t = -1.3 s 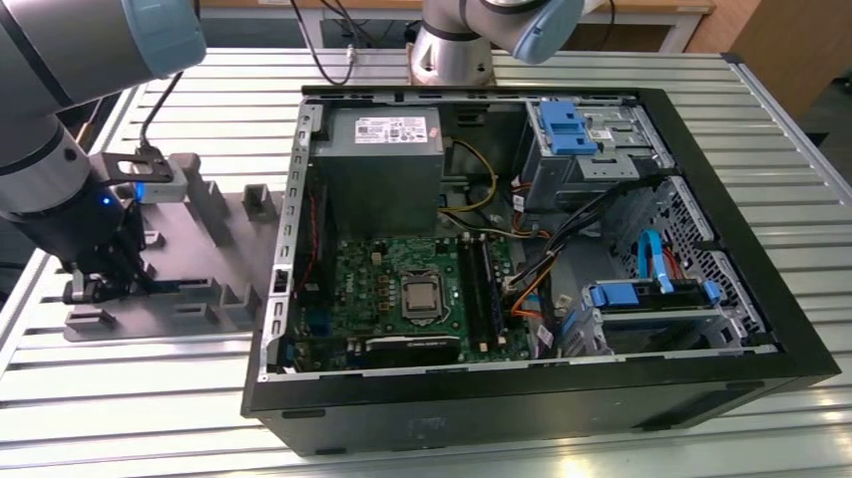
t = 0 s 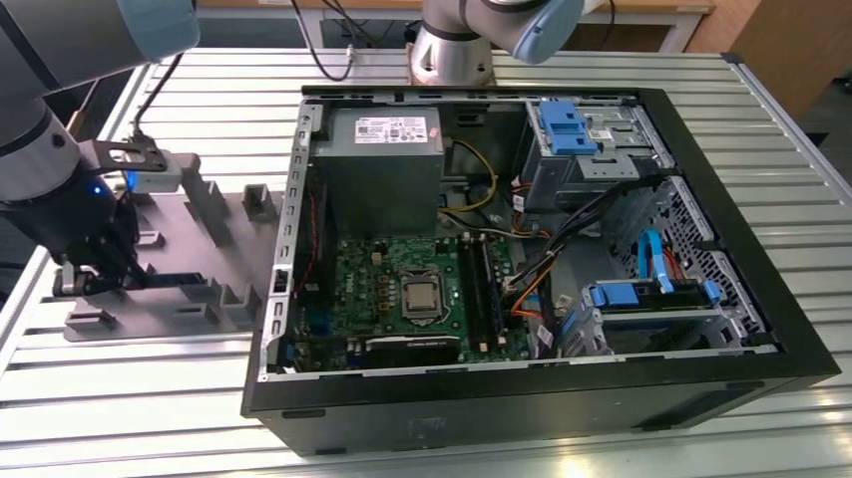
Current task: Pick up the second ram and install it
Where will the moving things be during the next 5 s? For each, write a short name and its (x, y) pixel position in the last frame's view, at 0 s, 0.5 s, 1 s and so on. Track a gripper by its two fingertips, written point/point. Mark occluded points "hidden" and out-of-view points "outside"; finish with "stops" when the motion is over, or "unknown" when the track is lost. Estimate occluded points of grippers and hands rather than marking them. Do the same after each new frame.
RAM stick: (138, 281) (138, 281) (137, 280) (136, 279) (134, 276) (132, 274) (129, 272) (127, 269) (125, 267) stops
gripper: (141, 285)/(140, 288) (139, 283)/(138, 286) (139, 283)/(138, 286) (139, 283)/(138, 286) (138, 282)/(137, 285) (136, 280)/(135, 283) (132, 276)/(131, 279) (130, 274)/(129, 277) (129, 272)/(128, 275) stops

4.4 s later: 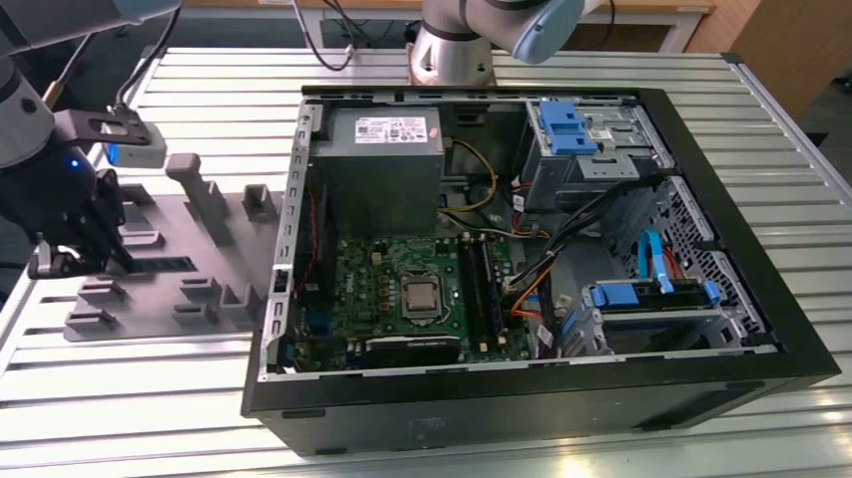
RAM stick: (124, 266) (121, 263) (119, 260) (116, 257) (114, 254) (111, 251) (108, 248) (104, 244) (100, 241) (96, 237) (92, 232)
gripper: (128, 271)/(127, 274) (126, 268)/(124, 271) (124, 266)/(123, 269) (121, 264)/(120, 267) (119, 261)/(118, 264) (117, 259)/(115, 262) (114, 256)/(113, 259) (111, 253)/(110, 256) (107, 249)/(106, 252) (102, 244)/(101, 247) (98, 239)/(96, 242)

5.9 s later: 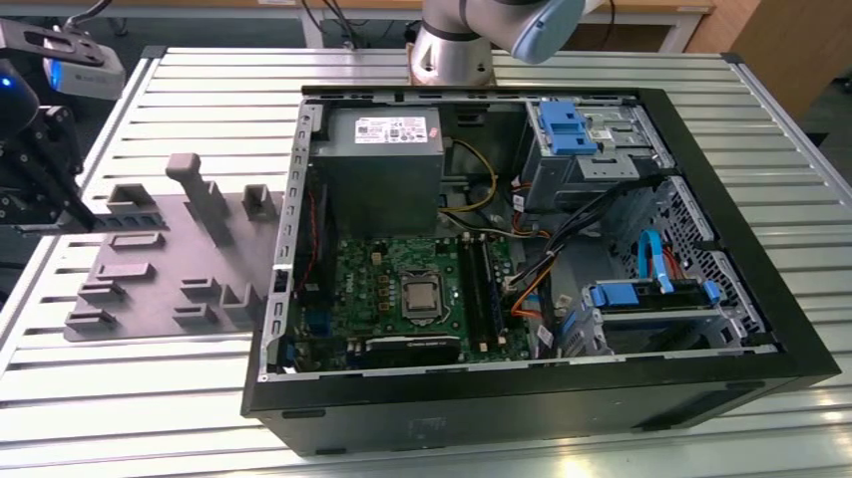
RAM stick: (85, 223) (81, 219) (76, 213) (71, 207) (65, 202) (57, 194) (48, 187) (40, 179) (33, 170) (25, 161) (20, 154)
gripper: (90, 231)/(89, 235) (87, 227)/(85, 231) (82, 223)/(81, 226) (77, 218)/(76, 221) (72, 212)/(70, 216) (65, 205)/(64, 209) (58, 198)/(56, 201) (51, 190)/(49, 194) (44, 183)/(42, 186) (36, 175)/(34, 178) (29, 168)/(27, 172)

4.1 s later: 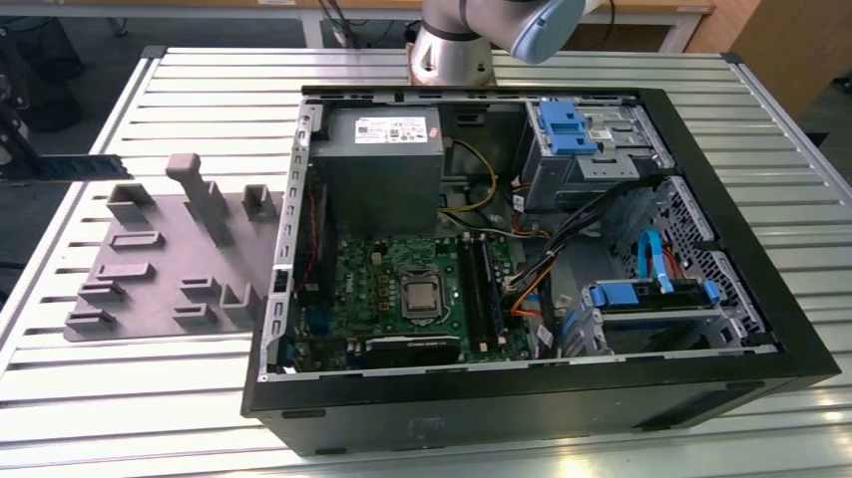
RAM stick: (32, 169) (24, 159) (21, 154) (25, 154) (30, 154) (35, 154) (40, 154) (49, 154) (58, 154) (66, 154) (75, 154)
gripper: (42, 181)/(40, 185) (35, 174)/(32, 177) (29, 168)/(27, 171) (29, 168)/(27, 171) (34, 168)/(32, 171) (41, 168)/(39, 171) (50, 167)/(48, 171) (58, 167)/(57, 171) (66, 167)/(65, 171) (75, 167)/(73, 171) (83, 167)/(81, 170)

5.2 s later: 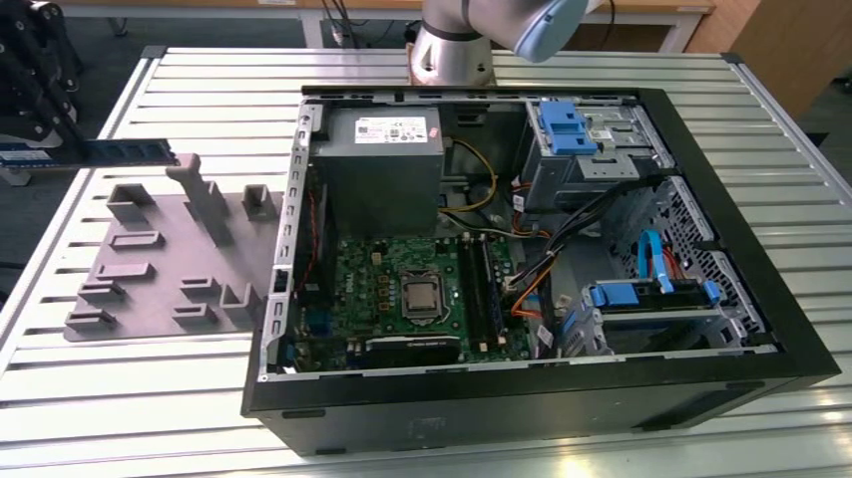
RAM stick: (79, 154) (88, 154) (97, 153) (107, 153) (116, 153) (127, 153) (138, 153) (152, 153) (171, 152) (185, 151) (197, 151)
gripper: (87, 167)/(85, 170) (96, 167)/(94, 170) (105, 167)/(103, 170) (114, 167)/(112, 170) (123, 166)/(121, 170) (133, 166)/(131, 170) (144, 166)/(142, 169) (155, 166)/(154, 169) (166, 166)/(165, 169) (189, 165)/(188, 169) (200, 165)/(199, 168)

